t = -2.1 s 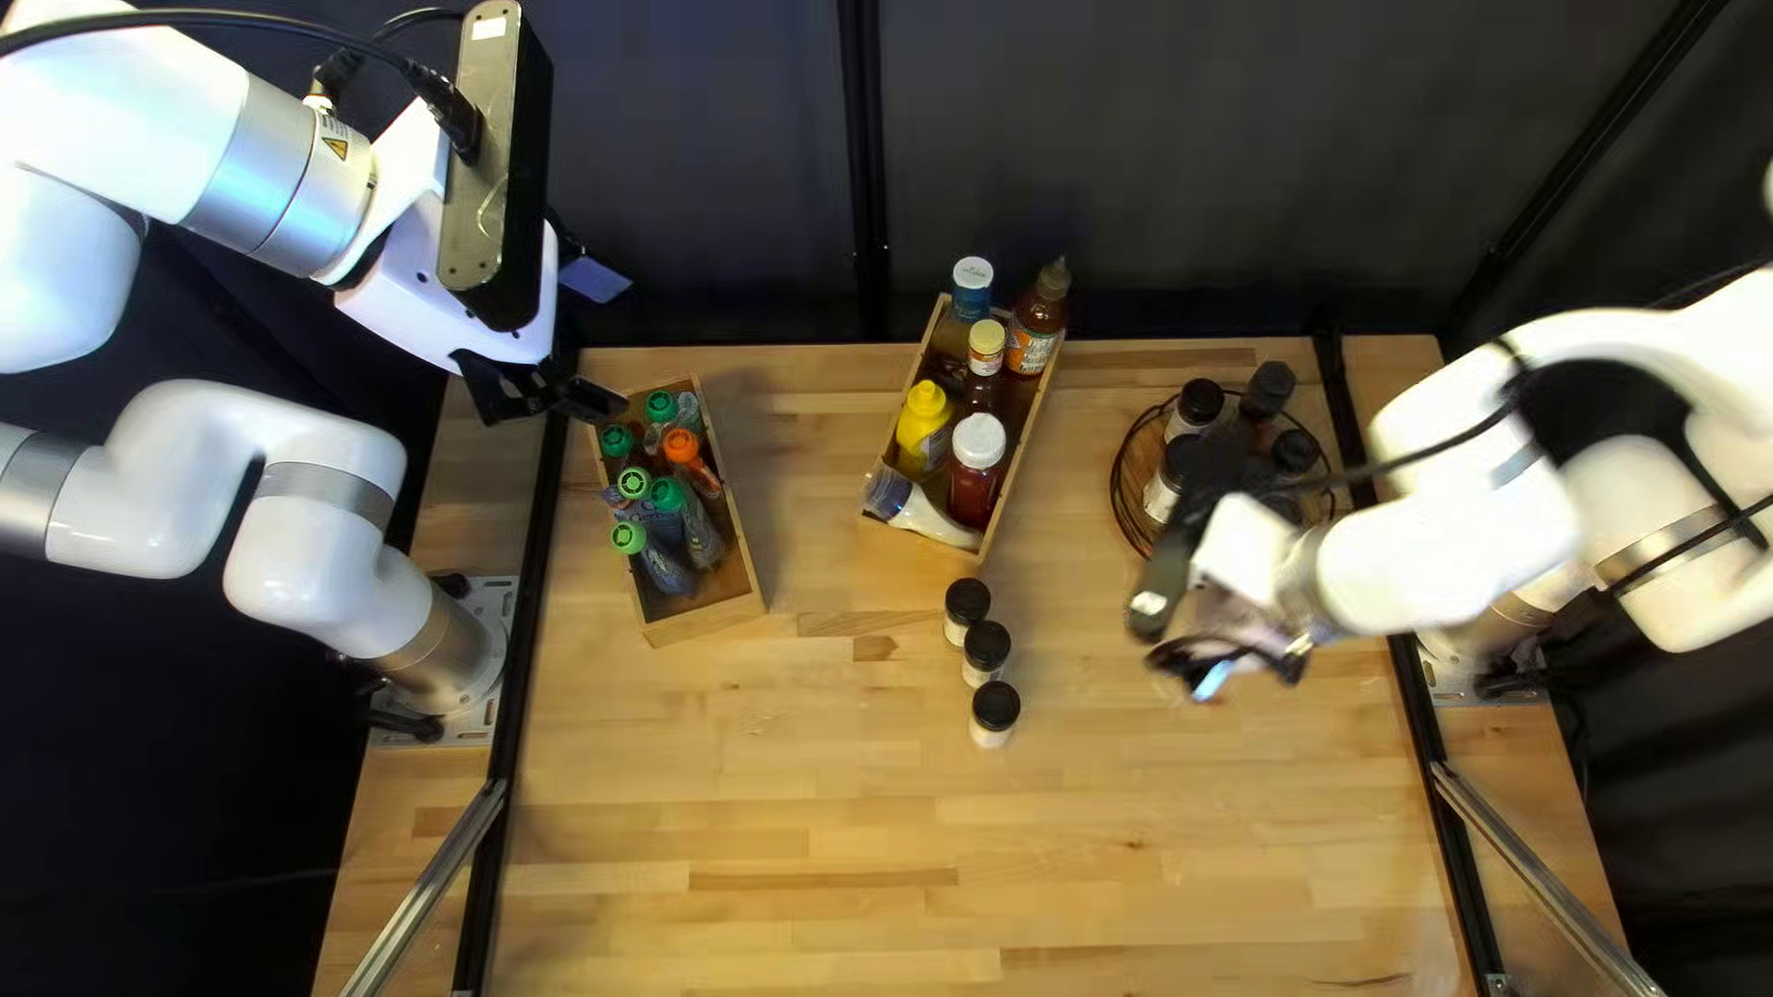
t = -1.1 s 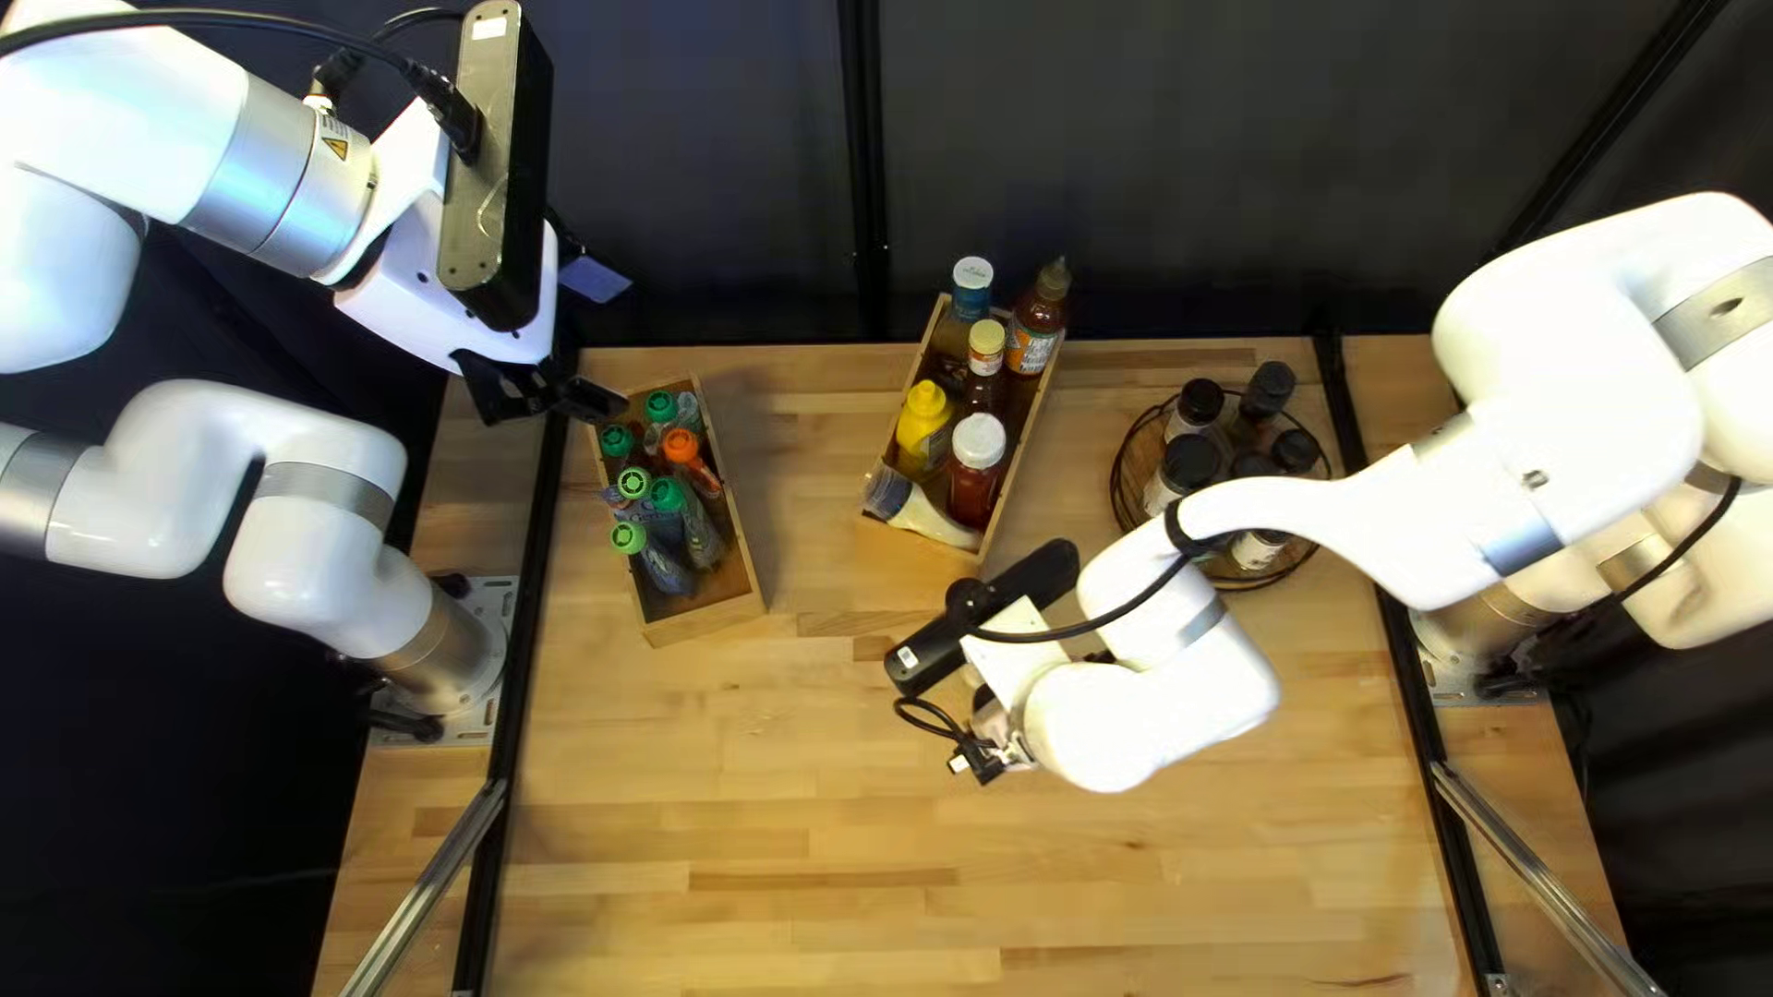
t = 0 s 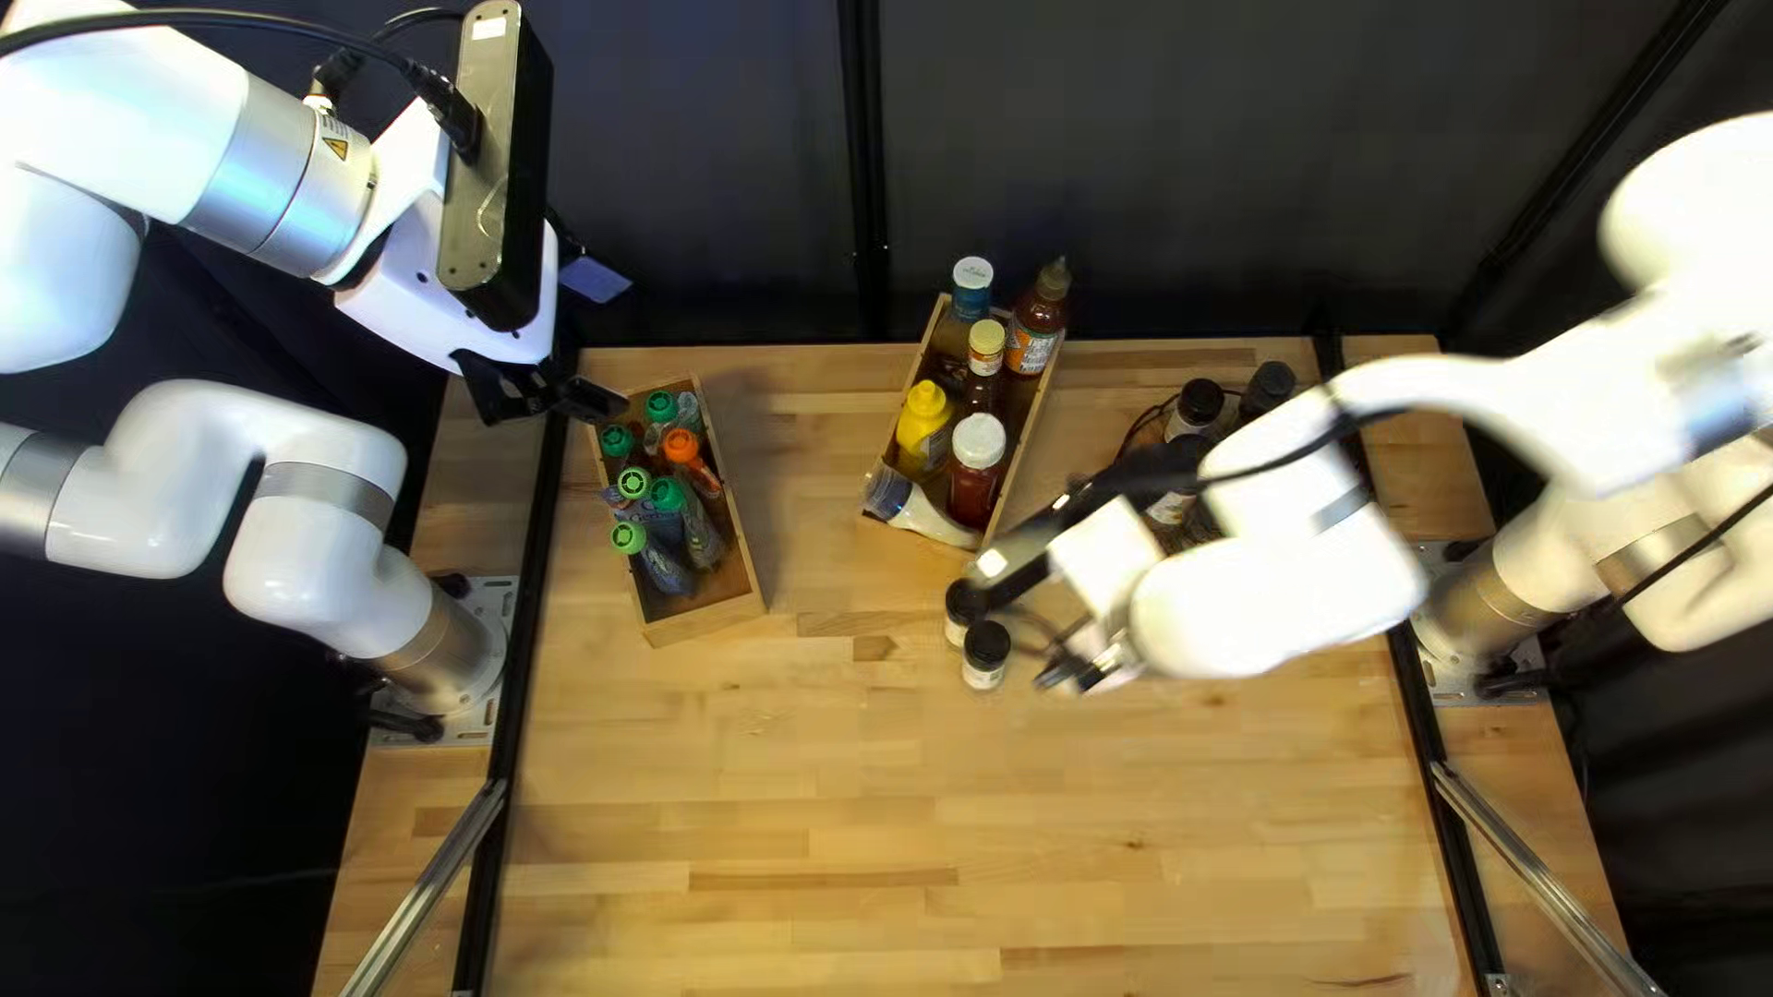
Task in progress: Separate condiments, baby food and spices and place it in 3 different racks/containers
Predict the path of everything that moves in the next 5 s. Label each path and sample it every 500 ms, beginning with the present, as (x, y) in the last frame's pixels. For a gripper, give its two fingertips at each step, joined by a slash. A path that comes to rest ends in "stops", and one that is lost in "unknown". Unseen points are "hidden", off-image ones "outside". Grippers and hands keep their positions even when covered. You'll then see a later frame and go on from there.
black-capped spice jar: (1089, 656) (1217, 594) (1301, 559) (1334, 543) (1324, 514) (1307, 499) (1306, 500) (1314, 504) (1314, 505) stops
right gripper: (1072, 667)/(1105, 634) (1205, 599)/(1237, 566) (1290, 562)/(1322, 530) (1323, 546)/(1354, 516) (1313, 517)/(1343, 486) (1296, 501)/(1329, 471) (1295, 503)/(1328, 472) (1303, 507)/(1336, 476) (1302, 508)/(1339, 475) (1288, 515)/(1344, 465) (1288, 515)/(1344, 465)

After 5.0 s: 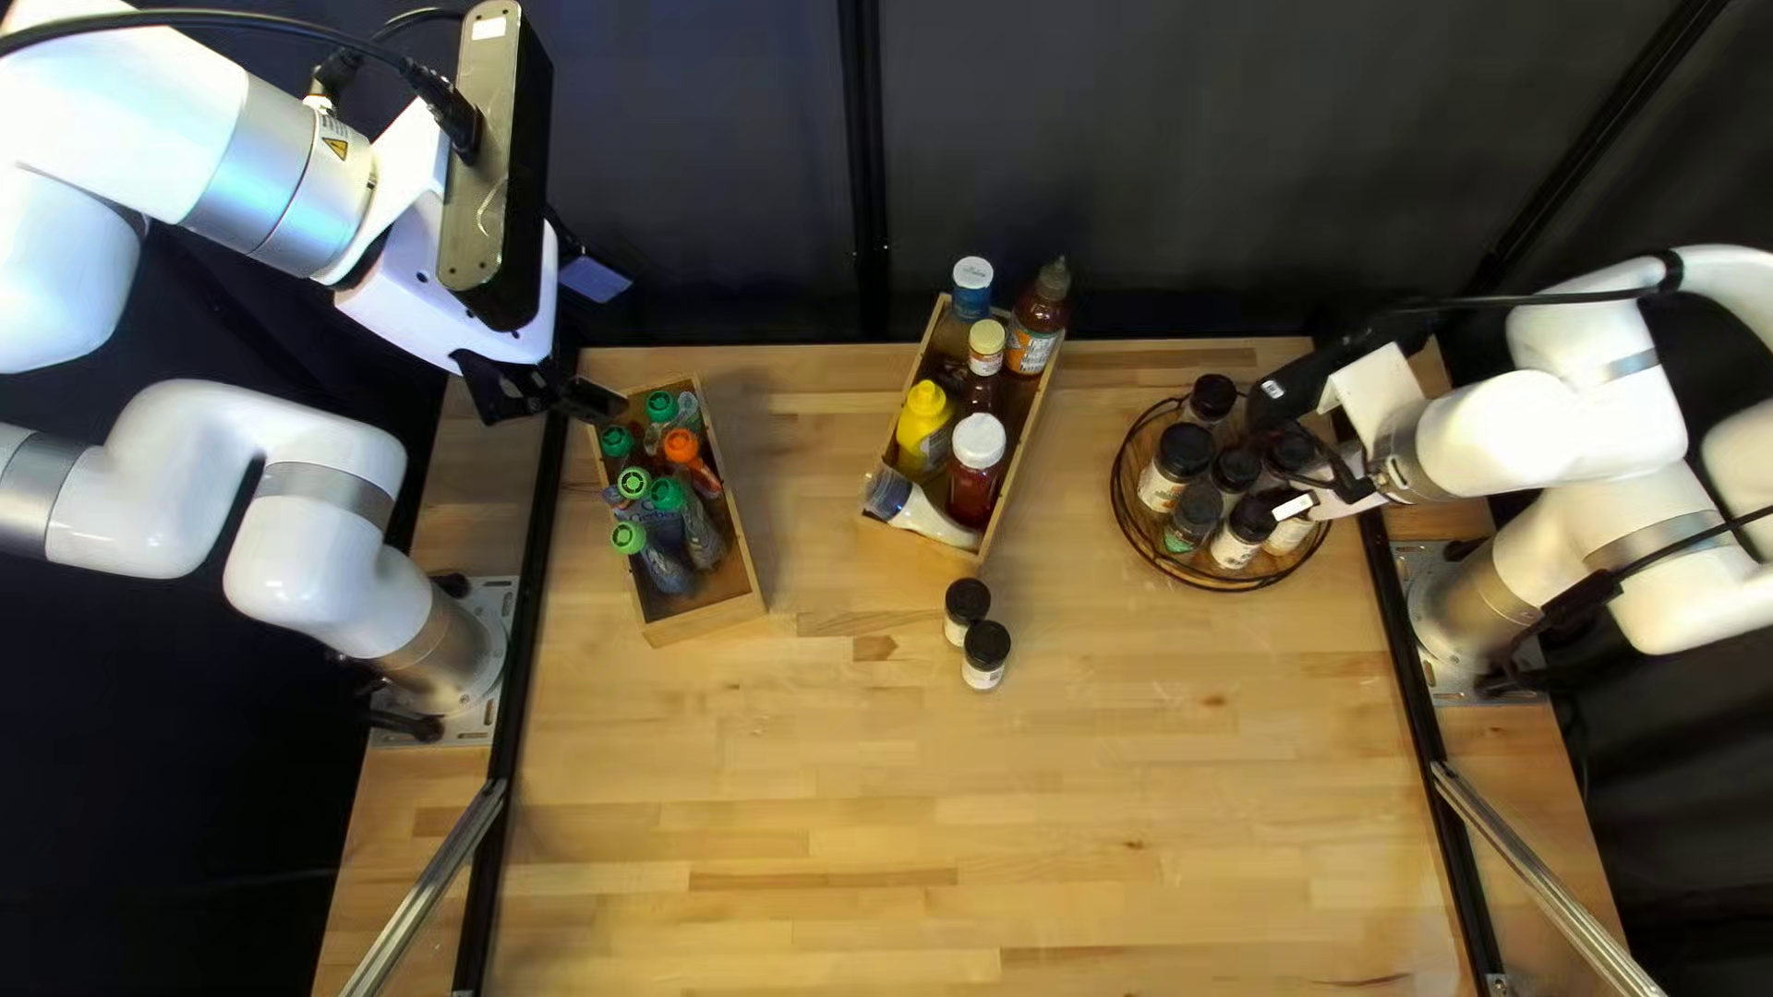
black-capped spice jar: (986, 654) (986, 654) (986, 654) (994, 654) (1001, 654) (1008, 654) (1095, 521) (1141, 436) (1146, 402) (1154, 404) (1158, 416)
right gripper: (1288, 515)/(1344, 465) (1184, 619)/(1210, 558) (1075, 681)/(1100, 615) (1048, 674)/(1075, 618) (1022, 667)/(1051, 622) (996, 659)/(1026, 626) (1083, 524)/(1114, 491) (1129, 438)/(1160, 406) (1132, 402)/(1165, 371) (1140, 404)/(1173, 374) (1146, 414)/(1179, 384)

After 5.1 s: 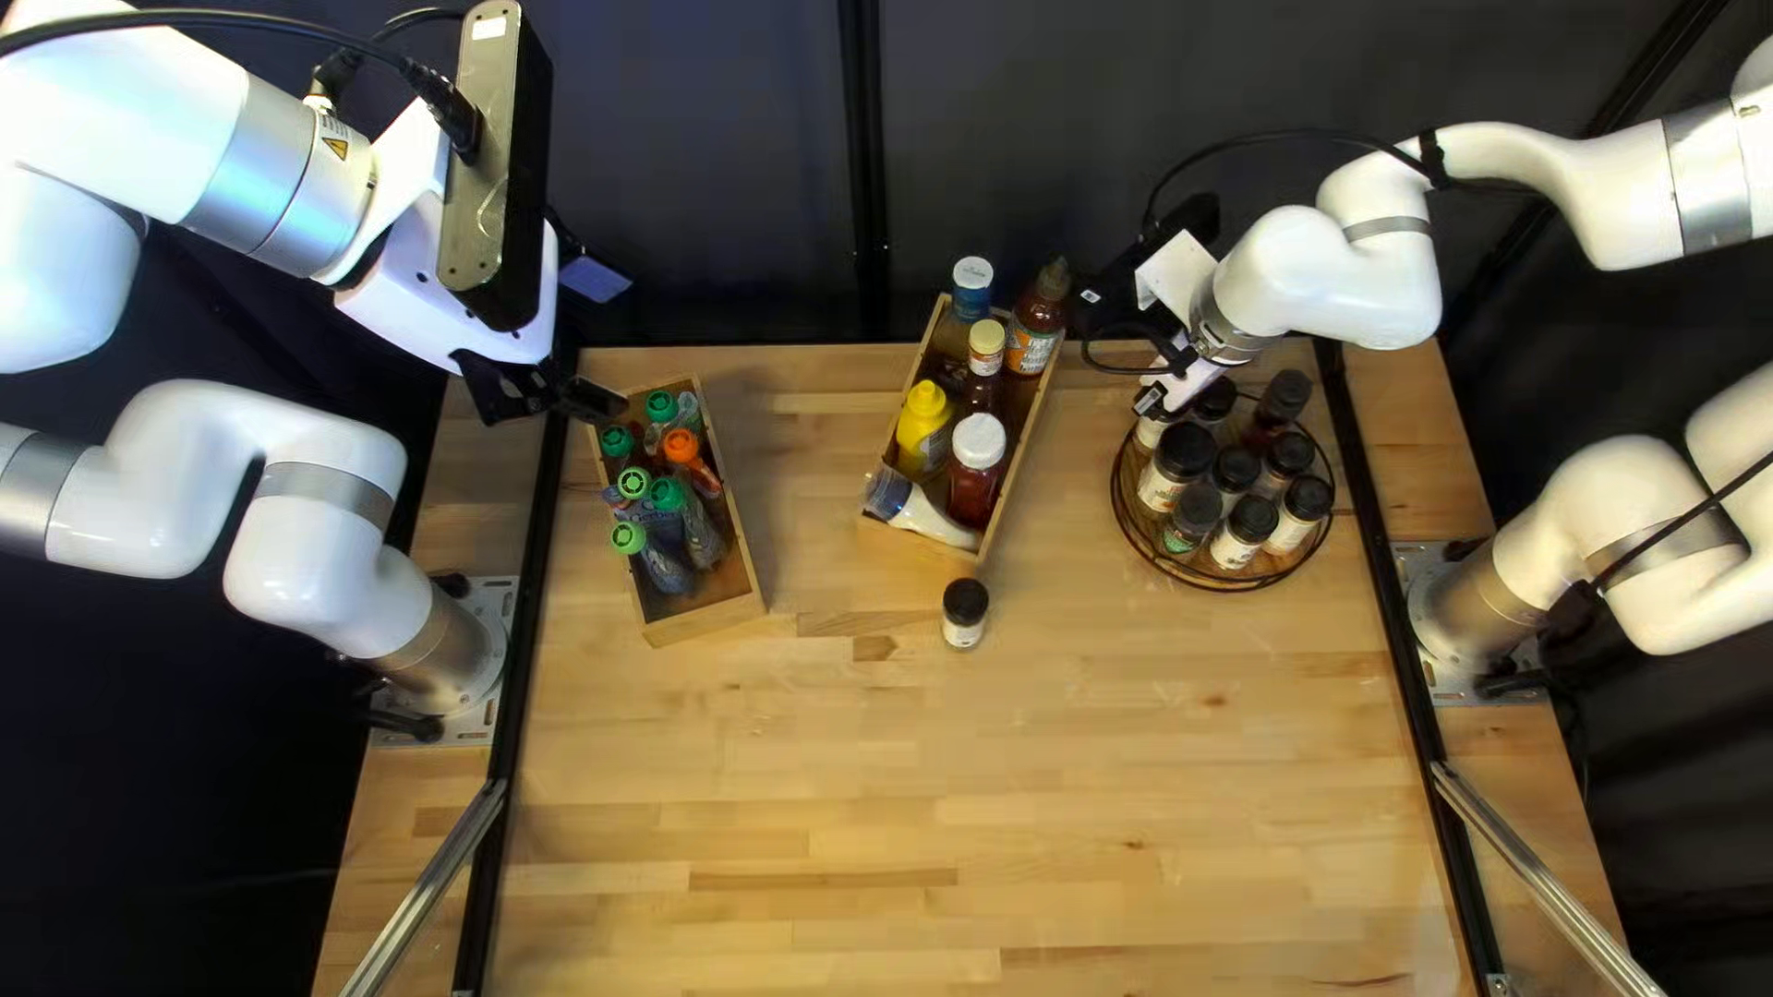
black-capped spice jar: (964, 612) (964, 612) (964, 612) (964, 612) (964, 612) (969, 611) (976, 611) (984, 610) (1069, 540) (1160, 468) (1203, 441)
right gripper: (1147, 415)/(1180, 385) (1142, 424)/(1194, 374) (1148, 419)/(1200, 370) (1130, 480)/(1173, 424) (1073, 601)/(1104, 539) (1033, 639)/(1060, 581) (1009, 630)/(1035, 580) (984, 621)/(1009, 579) (1061, 545)/(1086, 508) (1154, 470)/(1180, 435) (1196, 444)/(1222, 409)

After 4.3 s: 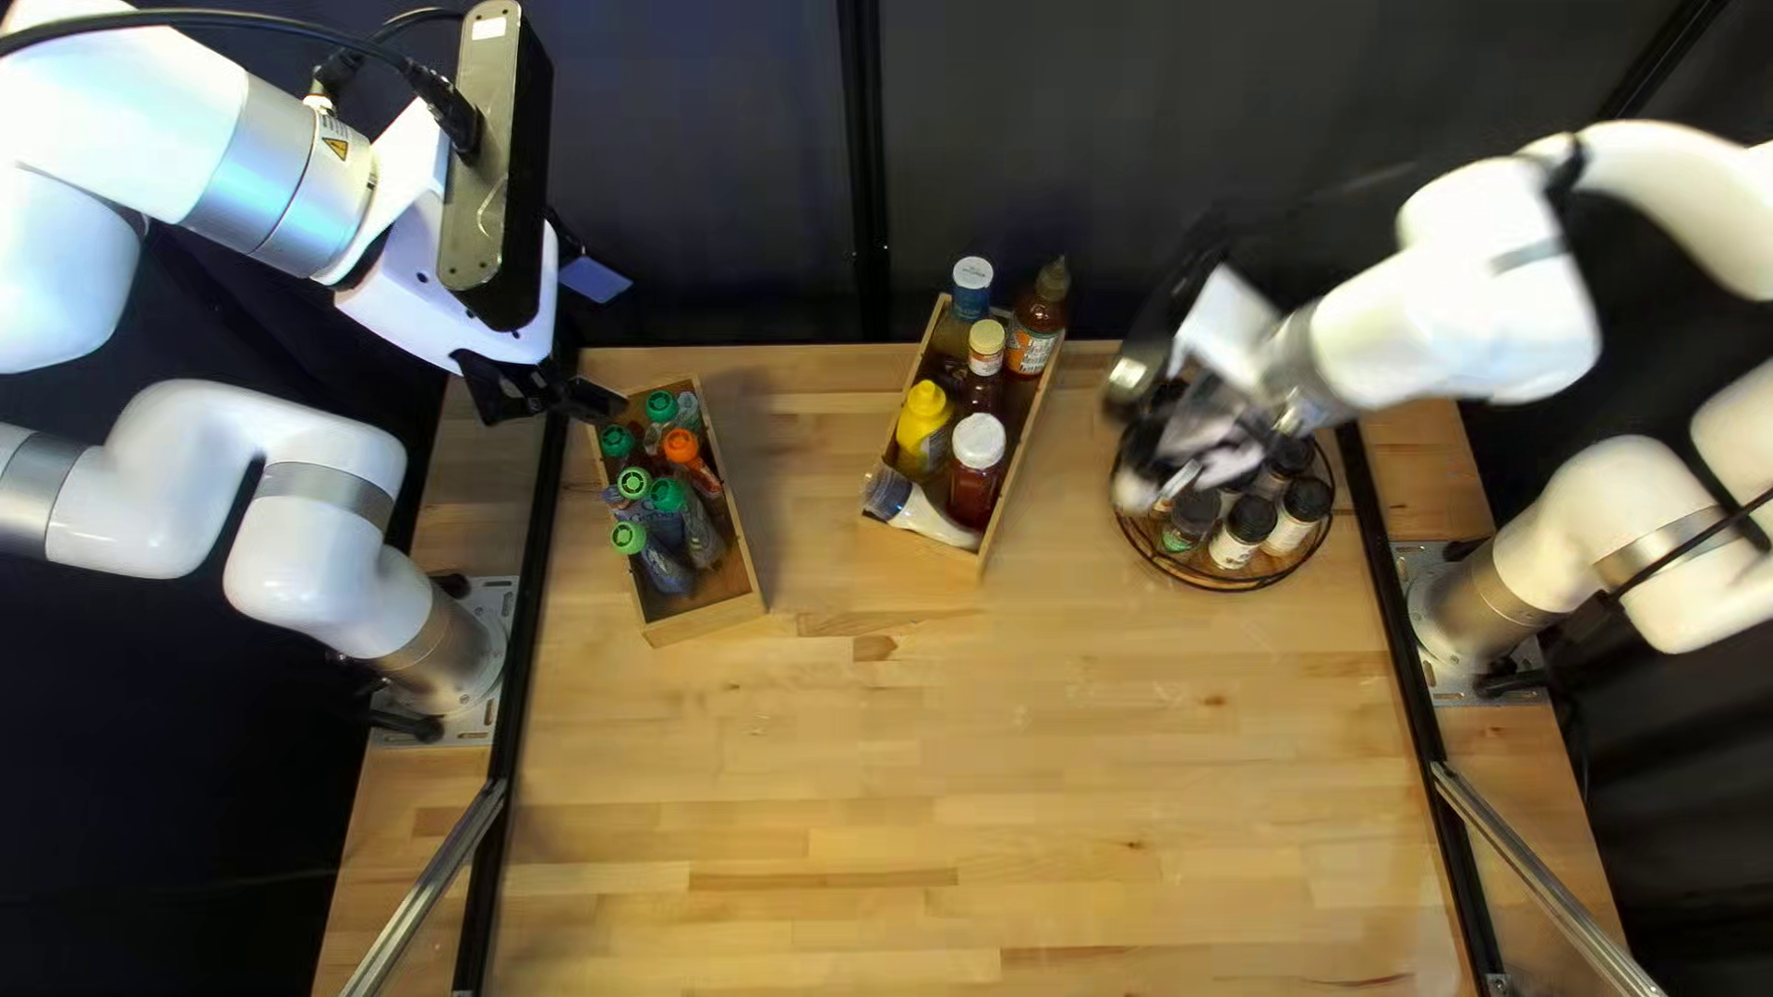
black-capped spice jar: (1141, 479) (1184, 453) (1227, 426) (1270, 400) (1262, 404) (1252, 410) (1246, 416) (1243, 419) (1241, 421) hidden (1241, 421)
right gripper: (1136, 482)/(1161, 446) (1178, 455)/(1204, 420) (1220, 429)/(1246, 395) (1262, 403)/(1289, 369) (1253, 407)/(1281, 373) (1243, 414)/(1274, 375) (1232, 424)/(1274, 372) (1231, 432)/(1274, 376) (1233, 445)/(1269, 388) (1228, 483)/(1239, 422) (1277, 449)/(1266, 421)

